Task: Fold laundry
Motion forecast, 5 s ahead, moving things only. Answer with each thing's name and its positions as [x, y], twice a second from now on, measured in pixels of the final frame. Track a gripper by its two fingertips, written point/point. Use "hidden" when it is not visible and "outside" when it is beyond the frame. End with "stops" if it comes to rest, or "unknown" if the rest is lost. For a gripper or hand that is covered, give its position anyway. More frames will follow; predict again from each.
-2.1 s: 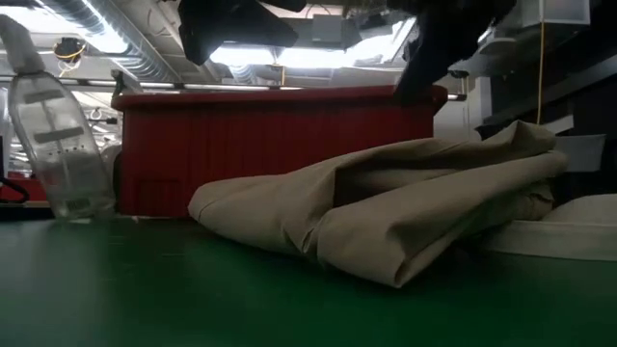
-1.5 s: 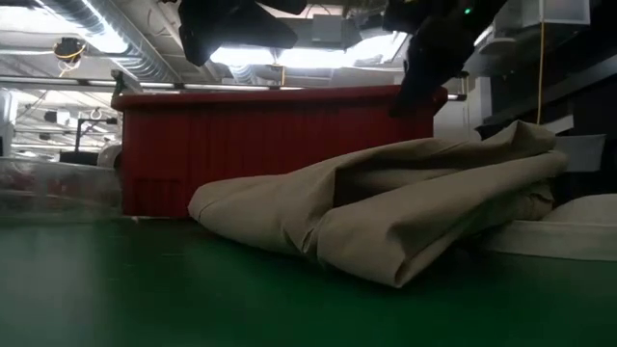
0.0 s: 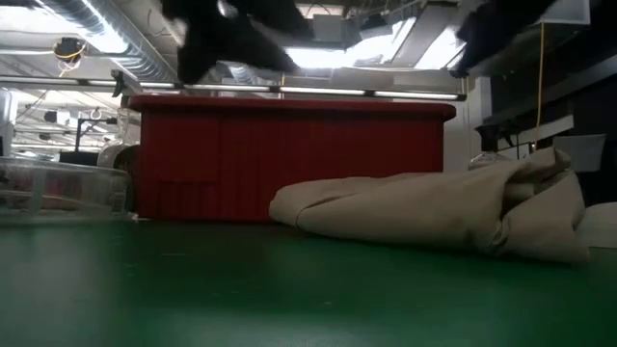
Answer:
white cloth: hidden hidden hidden hidden hidden hidden hidden hidden hidden [286, 82] [294, 66]
left gripper: [295, 68]/[310, 36] [301, 149]/[314, 131] [306, 200]/[318, 192] [297, 90]/[313, 73] [273, 57]/[287, 43] [259, 85]/[272, 76] [256, 104]/[267, 98] [253, 123]/[262, 120] [276, 54]/[282, 50] [289, 13]/[294, 9] outside
right gripper: [451, 74]/[463, 76] [503, 144]/[515, 146] [550, 200]/[562, 202] [524, 146]/[543, 146] [460, 70]/[474, 72] [425, 52]/[434, 56] [414, 67]/[421, 70] [403, 82]/[408, 84] [394, 69]/[399, 72] [389, 62]/[393, 65] outside

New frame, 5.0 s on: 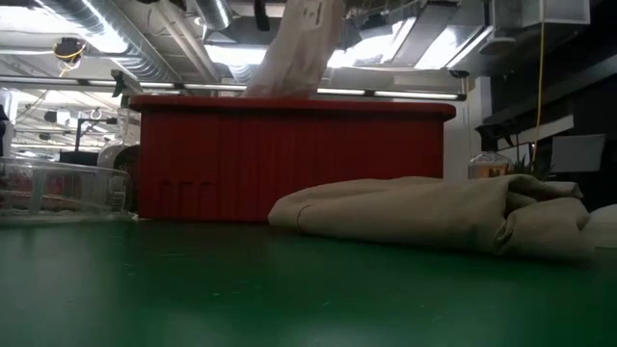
white cloth: [294, 66] [294, 63] [295, 55] [296, 49] [335, 39] [380, 30] [378, 43] [352, 70] [327, 96] stops

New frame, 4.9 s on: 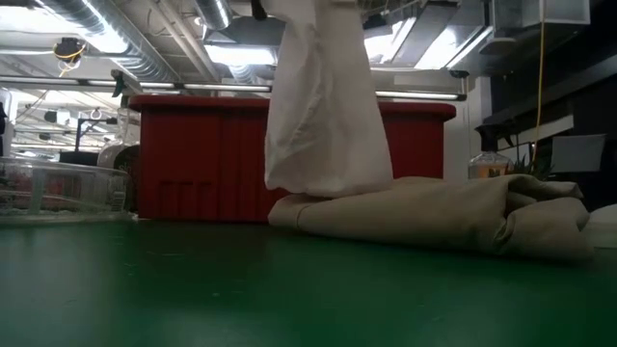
white cloth: [326, 99] [326, 101] [325, 103] [324, 105] [323, 106] [320, 107] [317, 108] [315, 104] [314, 86] [295, 82] [305, 82]
right gripper: outside outside outside outside [411, 97]/[418, 99] [390, 148]/[398, 151] [384, 166]/[392, 170] [389, 164]/[397, 168] [413, 106]/[424, 112] [412, 83]/[420, 90] [394, 117]/[403, 125]

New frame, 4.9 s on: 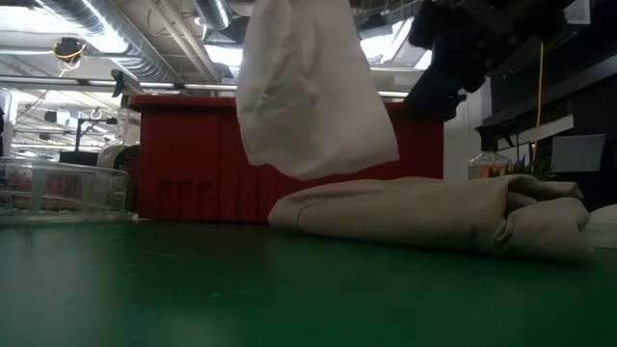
white cloth: [308, 83] [292, 77] [297, 74] [312, 68] [353, 56] [388, 57] [399, 113] [381, 150] [380, 178] [389, 187] [390, 188]
left gripper: outside outside outside outside outside outside outside [281, 61]/[285, 57] [284, 112]/[289, 109] [284, 134]/[295, 125] [310, 136]/[321, 128]
right gripper: [399, 109]/[409, 118] [373, 150]/[382, 154] [371, 131]/[378, 138] [377, 128]/[384, 133] outside outside [590, 72]/[596, 76] [530, 125]/[536, 126] [531, 165]/[539, 166] [535, 174]/[543, 174] [534, 174]/[542, 174]

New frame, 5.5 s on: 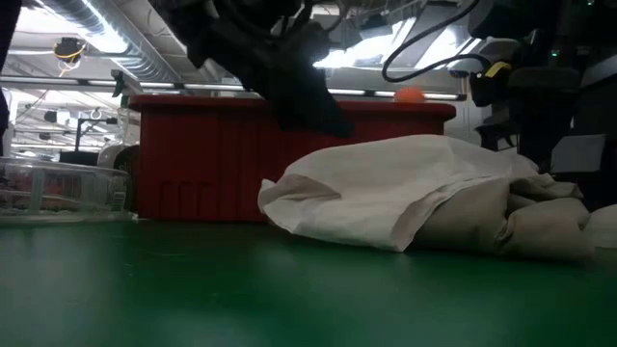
white cloth: [390, 188] [390, 188] [390, 189] [390, 190] [402, 184] [416, 178] [426, 176] [427, 177] [429, 177] [434, 177] [434, 177]
left gripper: [344, 136]/[353, 129] [338, 159]/[349, 152] [318, 172]/[326, 166] [308, 177]/[315, 173] [313, 171]/[318, 167] [321, 161]/[326, 157] [332, 151]/[337, 147] [338, 143]/[344, 137] [344, 131]/[351, 125] [342, 141]/[347, 133] [341, 193]/[348, 174]
right gripper: [533, 174]/[541, 174] [533, 174]/[541, 174] [533, 174]/[541, 174] [533, 174]/[541, 174] [540, 176]/[548, 176] [549, 178]/[556, 178] [553, 179]/[561, 179] [554, 179]/[562, 179] [558, 179]/[567, 178] [571, 175]/[581, 173] [570, 171]/[581, 169]

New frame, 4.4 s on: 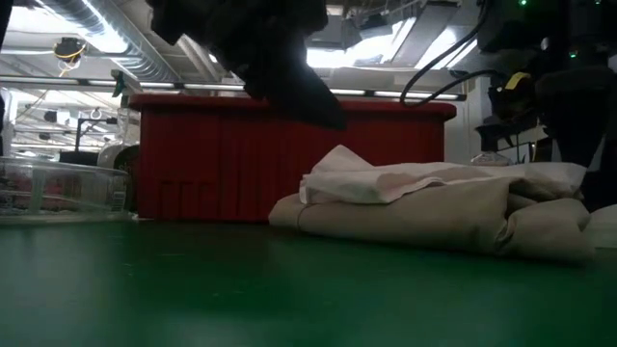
white cloth: [434, 177] [434, 177] [434, 175] [425, 178] [418, 178] [422, 179] [416, 179] [412, 191] [410, 196] [410, 195] [413, 190]
left gripper: [342, 129]/[346, 123] [340, 189]/[349, 172] [340, 203]/[344, 184] [335, 200]/[341, 193] [332, 200]/[337, 192] [339, 191]/[345, 183] [347, 168]/[355, 157] stops
right gripper: [571, 175]/[581, 173] [571, 175]/[581, 173] [557, 138]/[570, 135] [515, 83]/[533, 78] [512, 169]/[522, 168] [580, 204]/[594, 200] [585, 183]/[598, 177] [483, 155]/[492, 147] [448, 166]/[457, 161] [466, 171]/[473, 170] [475, 166]/[484, 165]

